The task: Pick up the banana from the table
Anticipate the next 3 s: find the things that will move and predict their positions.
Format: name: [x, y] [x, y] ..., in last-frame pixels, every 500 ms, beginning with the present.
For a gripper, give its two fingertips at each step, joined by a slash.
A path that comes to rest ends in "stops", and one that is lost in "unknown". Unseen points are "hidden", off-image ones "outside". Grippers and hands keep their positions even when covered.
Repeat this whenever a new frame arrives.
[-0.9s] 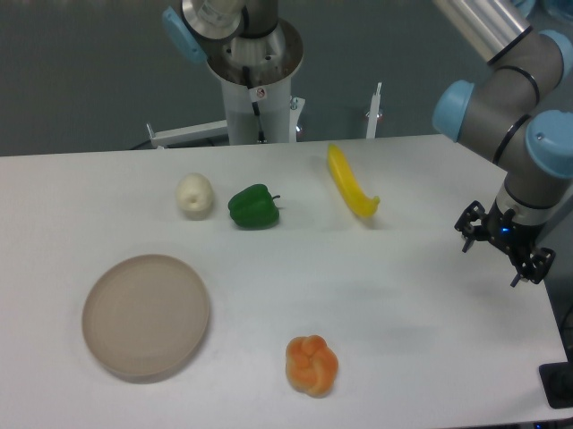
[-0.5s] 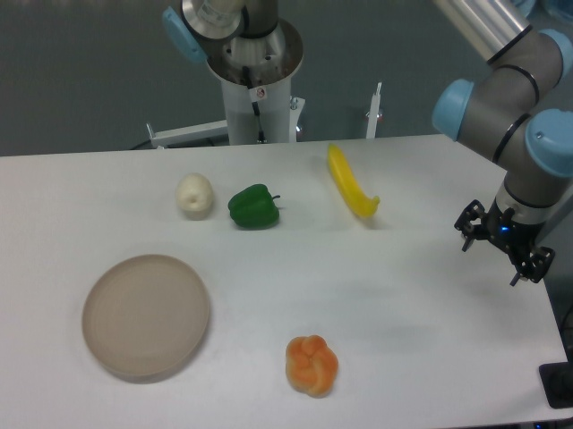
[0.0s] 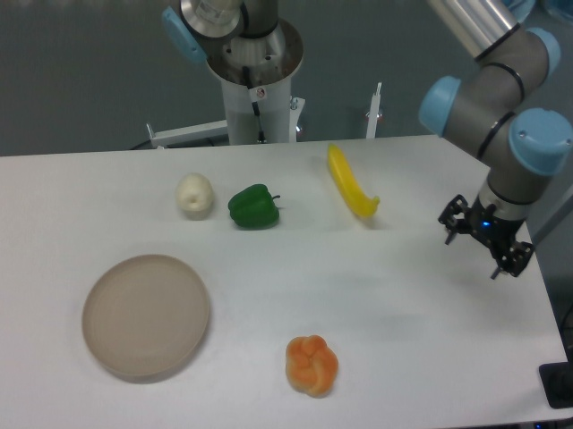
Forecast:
yellow banana: [350, 183] [350, 183] [350, 183] [350, 183] [350, 183] [351, 187] [373, 189]
gripper: [492, 274]/[449, 242] [430, 246]/[394, 215] [391, 216]/[357, 186] [391, 217]/[361, 186] [389, 221]/[361, 189] [375, 213]/[370, 208] [400, 202]/[398, 200]

